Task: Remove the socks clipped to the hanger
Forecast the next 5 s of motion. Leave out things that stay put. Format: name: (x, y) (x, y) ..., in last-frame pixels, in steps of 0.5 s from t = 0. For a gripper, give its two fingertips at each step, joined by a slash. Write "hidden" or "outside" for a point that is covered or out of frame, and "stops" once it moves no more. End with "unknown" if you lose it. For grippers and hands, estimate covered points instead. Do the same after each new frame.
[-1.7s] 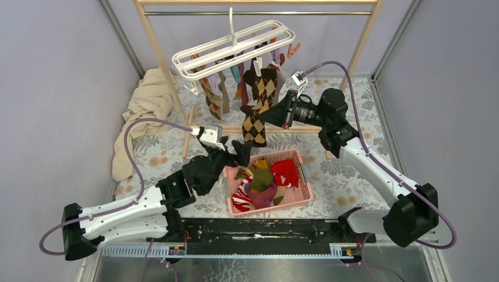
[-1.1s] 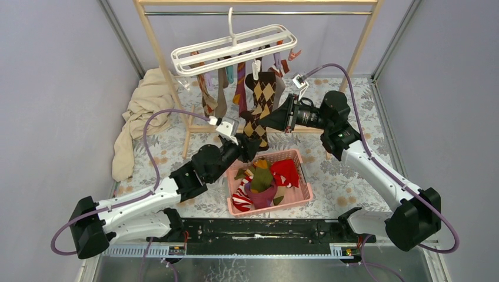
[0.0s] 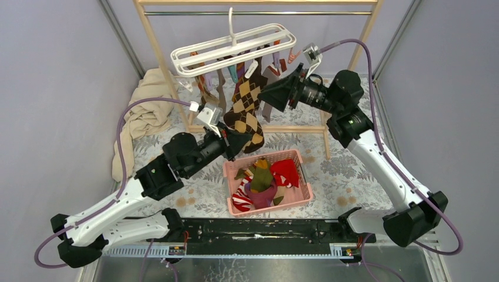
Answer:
brown argyle sock: (246, 111) (248, 115) (250, 117) (252, 118) (252, 118) (252, 118) (249, 122) (247, 124) (246, 125) stops
grey sock with striped cuff: (271, 90) (273, 91) (273, 93) (273, 95) (274, 94) (274, 93) (271, 93) (268, 96) stops
robot's left gripper: (252, 137)/(252, 137) (256, 146)/(256, 146) (257, 149)/(257, 149) (261, 151)/(261, 151) (261, 151)/(261, 151) (261, 152)/(261, 152) (259, 159)/(259, 159) (256, 159)/(256, 159) (255, 157)/(255, 157) (250, 155)/(250, 155) (249, 157)/(249, 157)
robot's right gripper: (258, 95)/(264, 88) (254, 83)/(260, 77) (263, 70)/(268, 66) (261, 69)/(264, 67) (267, 71)/(272, 69) (279, 90)/(285, 85) (283, 135)/(290, 131) (272, 103)/(277, 99) (244, 81)/(250, 78) (238, 76)/(245, 75) (240, 70)/(247, 70)

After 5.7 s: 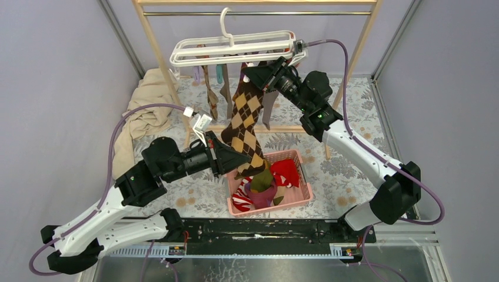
brown argyle sock: (246, 126) (253, 152) (259, 171) (261, 181) (262, 185) (262, 185) (261, 183) (259, 180) stops
grey sock with striped cuff: (269, 99) (268, 95) (269, 89) (270, 78) (268, 75) (268, 76) (272, 77) (272, 86) (270, 94) (269, 99) (264, 102)
robot's left gripper: (251, 160)/(251, 160) (259, 167)/(259, 167) (263, 175)/(266, 176) (253, 174)/(270, 180) (252, 168)/(268, 175) (250, 169)/(265, 176) (251, 163)/(268, 169) (255, 138)/(275, 144) (264, 125)/(285, 131) (269, 120)/(276, 121) (266, 118)/(267, 118)
robot's right gripper: (244, 69)/(245, 69) (245, 73)/(253, 74) (267, 107)/(279, 106) (286, 106)/(300, 106) (279, 92)/(291, 90) (265, 77)/(271, 74) (274, 85)/(274, 85) (278, 94)/(278, 94) (268, 109)/(268, 109) stops

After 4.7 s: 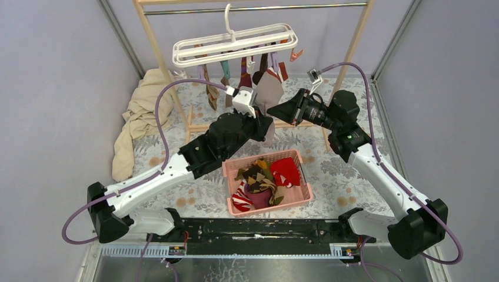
grey sock with striped cuff: (268, 101) (260, 103) (254, 105) (253, 109) (252, 112) (249, 115) (245, 118) stops
robot's left gripper: (270, 119)/(272, 119) (262, 114)/(263, 115) (257, 108)/(257, 108) (256, 114)/(257, 115) (258, 122)/(259, 122) (250, 126)/(251, 126) stops
robot's right gripper: (268, 110)/(268, 110) (265, 106)/(269, 104) (278, 84)/(279, 81) (279, 76)/(278, 73) (269, 77)/(270, 72) (262, 77)/(266, 72) (259, 72)/(263, 68) (254, 71)/(259, 67) (260, 84)/(265, 81) (265, 86)/(271, 84) (266, 77)/(273, 78)

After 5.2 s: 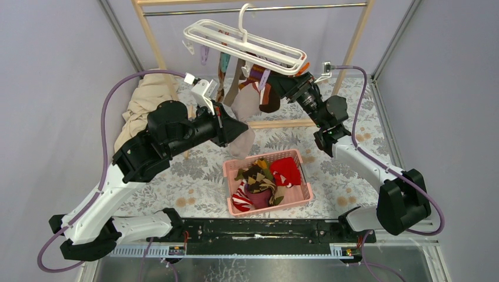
grey sock with striped cuff: (244, 116) (245, 116) (244, 120) (245, 121) (245, 122) (245, 122) (243, 122) (241, 128) (238, 141) (237, 152) (242, 167)
white clip hanger: (245, 47) (242, 46) (231, 45) (236, 46) (237, 46) (235, 46) (235, 47) (234, 47) (231, 46) (232, 45) (251, 45)
robot's left gripper: (247, 127)/(248, 127) (248, 127)/(248, 127) (248, 127)/(249, 128) (249, 128)/(250, 128) (250, 129)/(251, 129) (251, 130)/(252, 130) (248, 128)/(249, 129) (244, 130)/(245, 130) (243, 131)/(244, 131) (243, 135)/(244, 136) (249, 155)/(249, 155)
robot's right gripper: (268, 75)/(273, 77) (267, 66)/(280, 68) (272, 83)/(290, 84) (275, 94)/(289, 96) (265, 91)/(275, 95) (250, 88)/(264, 92) (251, 82)/(265, 85) (252, 72)/(262, 75) (253, 72)/(258, 73) (251, 71)/(261, 74) (257, 100)/(272, 100)

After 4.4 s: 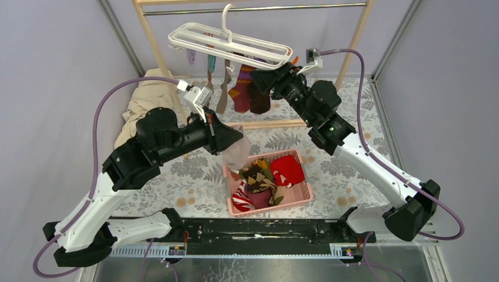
grey sock with striped cuff: (236, 150) (242, 165) (245, 179) (247, 187) stops
white clip hanger: (230, 45) (247, 45) (273, 43) (265, 41) (247, 45) (253, 44) (256, 44) (253, 45) (257, 45) (251, 45) (252, 46)
robot's left gripper: (243, 135)/(244, 136) (249, 154)/(249, 155) (251, 168)/(252, 168) (249, 176)/(257, 178) (243, 175)/(260, 180) (242, 174)/(259, 179) (240, 169)/(257, 174) (226, 161)/(245, 165) (219, 179)/(239, 178) (217, 188)/(236, 185) (217, 180)/(237, 177)
robot's right gripper: (251, 71)/(260, 73) (257, 99)/(272, 100) (258, 108)/(275, 106) (251, 100)/(270, 97) (255, 92)/(272, 92) (268, 92)/(285, 89) (279, 93)/(297, 87) (274, 148)/(289, 144) (265, 180)/(282, 173) (263, 184)/(283, 178) (261, 183)/(281, 179)

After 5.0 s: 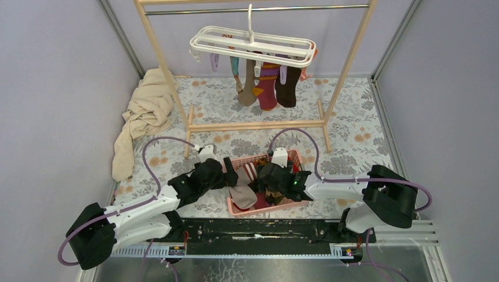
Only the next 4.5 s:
robot's left gripper: (217, 179)/(237, 177) (218, 164)/(239, 160) (214, 163)/(235, 159) (216, 163)/(237, 159) (211, 168)/(230, 165) (211, 168)/(231, 166) (210, 168)/(230, 166) (211, 168)/(231, 166) (213, 168)/(233, 166) (215, 167)/(236, 166)
robot's right gripper: (261, 182)/(281, 179) (258, 184)/(278, 180) (263, 182)/(282, 173) (270, 180)/(289, 169) (260, 158)/(281, 147) (269, 90)/(292, 84) (322, 46)/(344, 49) (314, 42)/(331, 47) (305, 57)/(319, 60) (302, 56)/(314, 55)

